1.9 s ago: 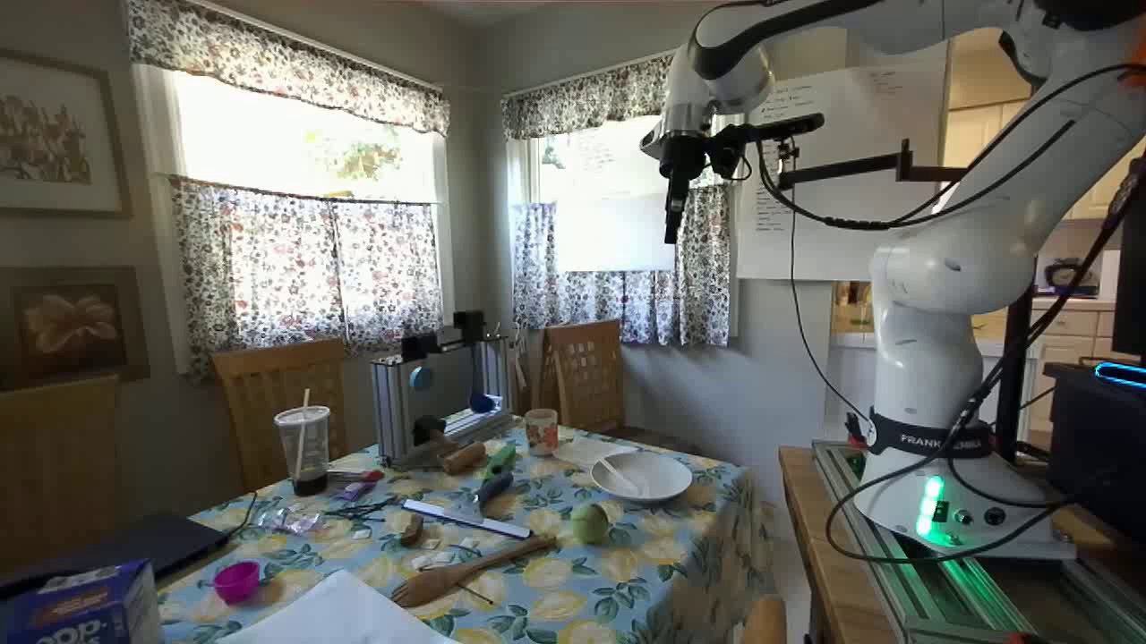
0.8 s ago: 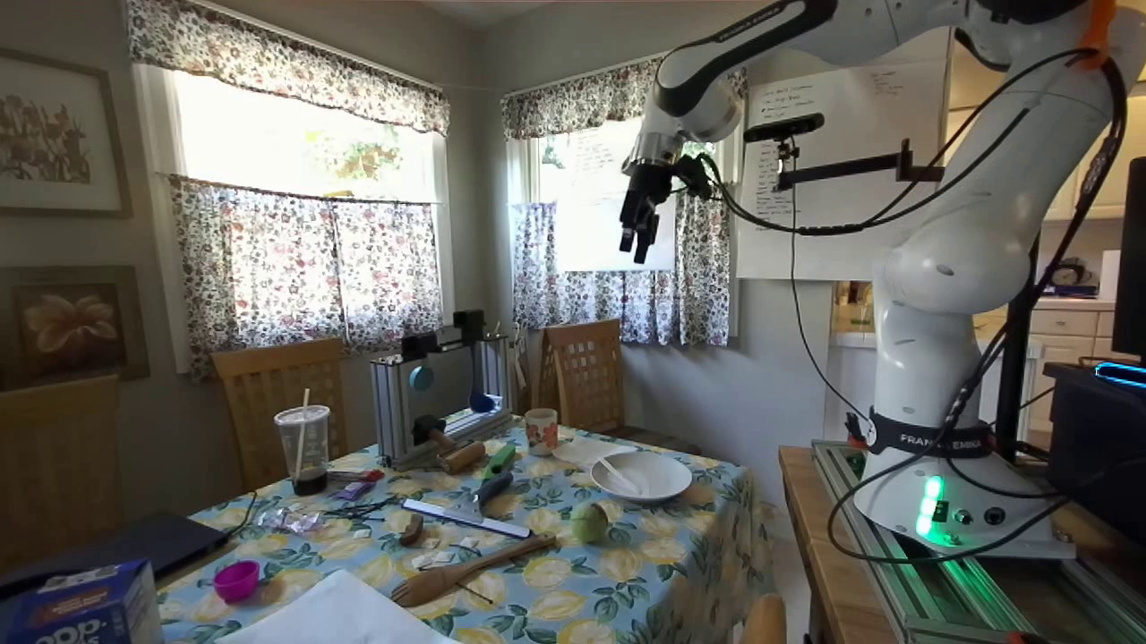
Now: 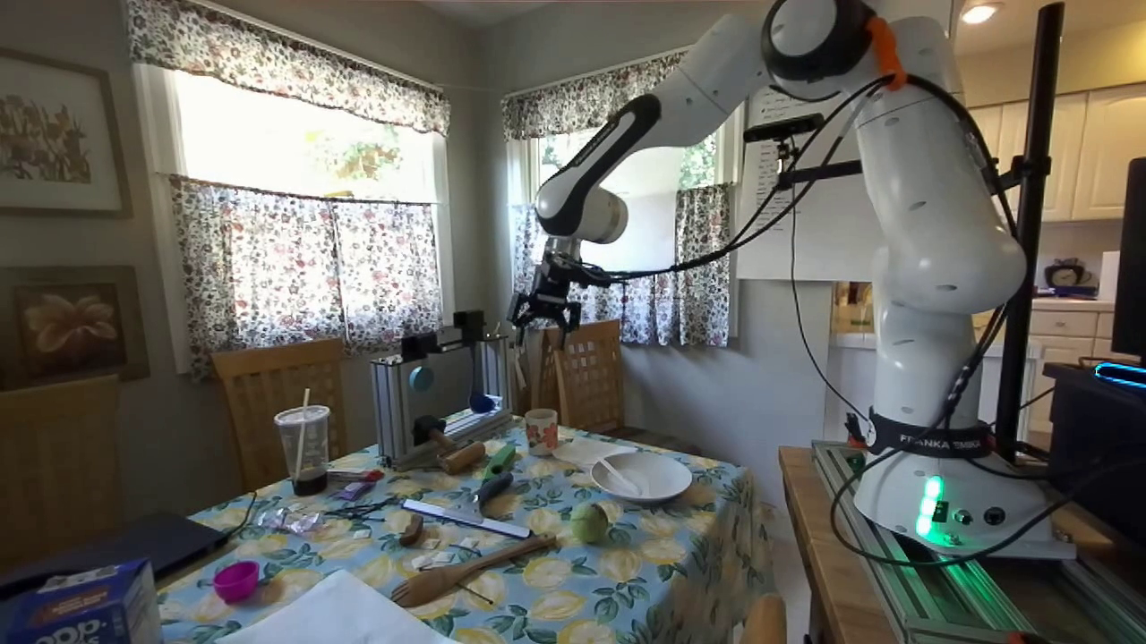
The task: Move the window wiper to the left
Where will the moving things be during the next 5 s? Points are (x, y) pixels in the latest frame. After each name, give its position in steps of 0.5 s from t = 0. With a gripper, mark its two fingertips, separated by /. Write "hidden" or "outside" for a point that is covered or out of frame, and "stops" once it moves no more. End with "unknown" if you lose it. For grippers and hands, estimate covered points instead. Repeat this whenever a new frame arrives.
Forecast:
gripper: (559, 348)/(521, 345) (553, 384)/(512, 381) (553, 388)/(512, 385) (556, 412)/(515, 410) (546, 437)/(507, 435) (535, 455)/(497, 452) (524, 464)/(487, 461) (520, 475)/(485, 473) (511, 485)/(488, 483) (503, 485)/(487, 484) (499, 476)/(484, 475)

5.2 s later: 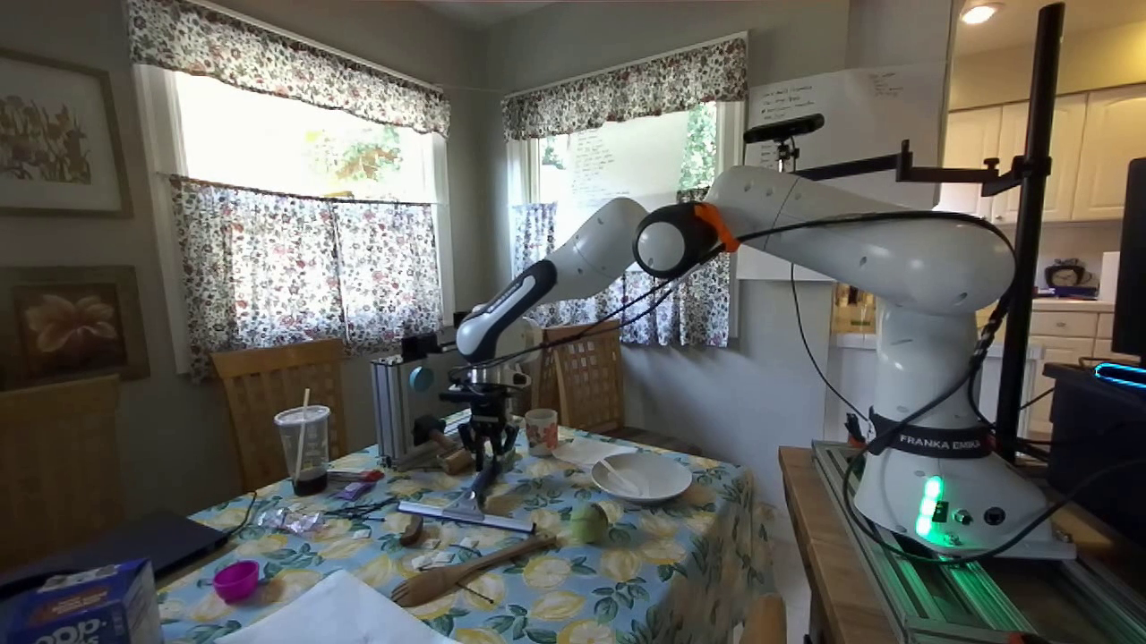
gripper: (496, 472)/(482, 470) (493, 472)/(478, 471) (487, 479)/(471, 479) (504, 465)/(475, 466) (501, 461)/(463, 461) (497, 440)/(459, 439) (508, 427)/(469, 428) (521, 440)/(483, 443) (523, 457)/(485, 458) (522, 470)/(484, 470) (519, 472)/(482, 470)

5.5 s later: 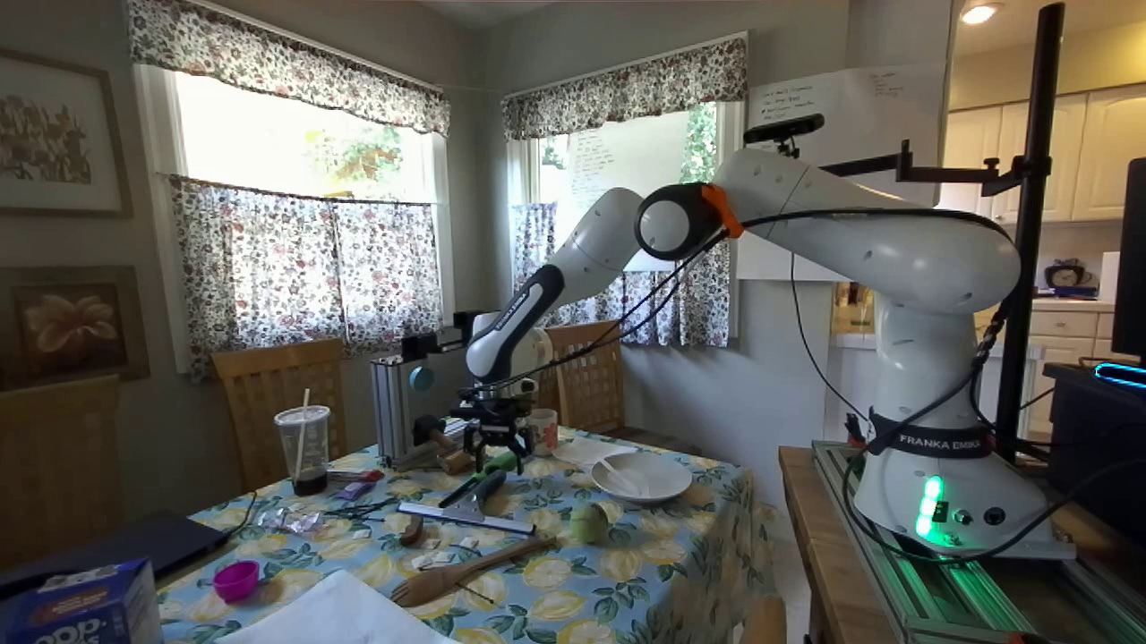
window squeegee: (469, 504) (469, 504) (469, 504) (469, 504) (473, 504) (464, 511) (454, 520) (443, 532) (434, 546) (426, 559) (417, 576)
large wooden fork: (467, 571) (467, 571) (467, 571) (467, 571) (467, 571) (467, 571) (468, 572) (471, 577) (474, 585) (470, 602) (467, 620)
small wooden-handled tool: (412, 528) (412, 528) (412, 528) (412, 528) (412, 528) (410, 531) (400, 538) (382, 550) (372, 565) hidden hidden
gripper: (519, 473)/(482, 471) (518, 480)/(482, 478) (511, 482)/(481, 481) (507, 487)/(482, 486) (500, 488)/(484, 487) (492, 494)/(475, 494) (483, 499)/(466, 499) (473, 510)/(455, 511) (462, 522)/(443, 523) (450, 533)/(429, 536) (439, 546)/(417, 551)

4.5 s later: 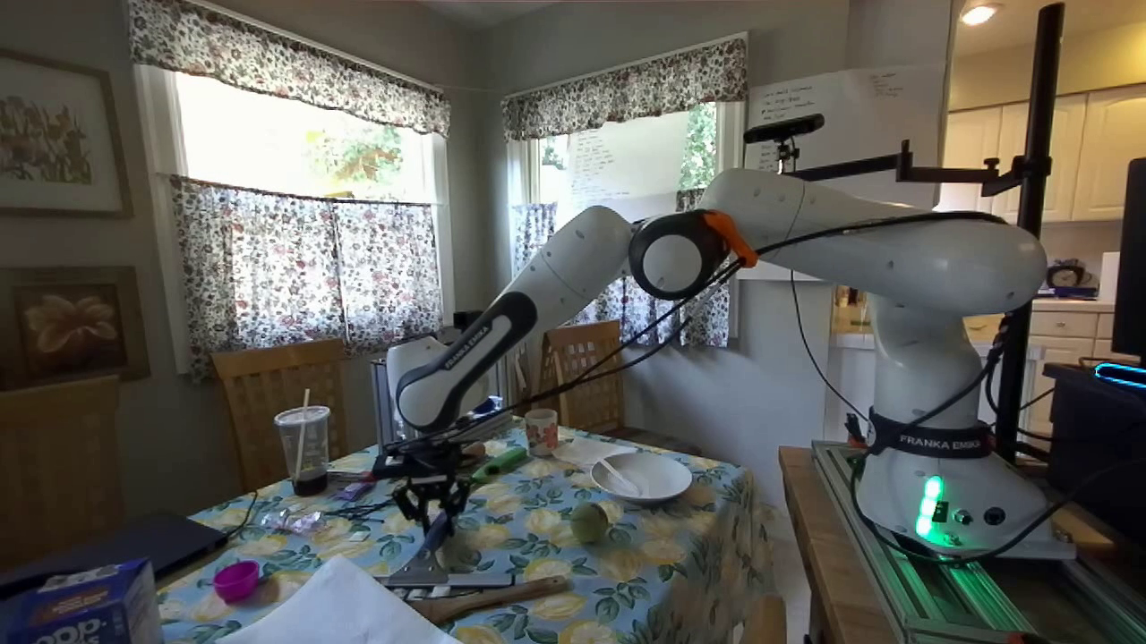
window squeegee: (426, 558) (418, 574) (412, 590) (412, 590) (430, 561) (441, 528) (442, 511) (448, 514) (459, 519) (467, 524) (467, 524)
large wooden fork: (471, 601) (467, 619) (474, 632) stops
gripper: (451, 532)/(430, 535) (440, 545)/(418, 549) (430, 560)/(406, 566) (429, 563)/(405, 569) (451, 535)/(429, 539) (465, 497)/(446, 500) (466, 474)/(448, 474) (474, 483)/(456, 484) (488, 492)/(471, 493) (503, 497)/(483, 498) (492, 466)/(453, 468)

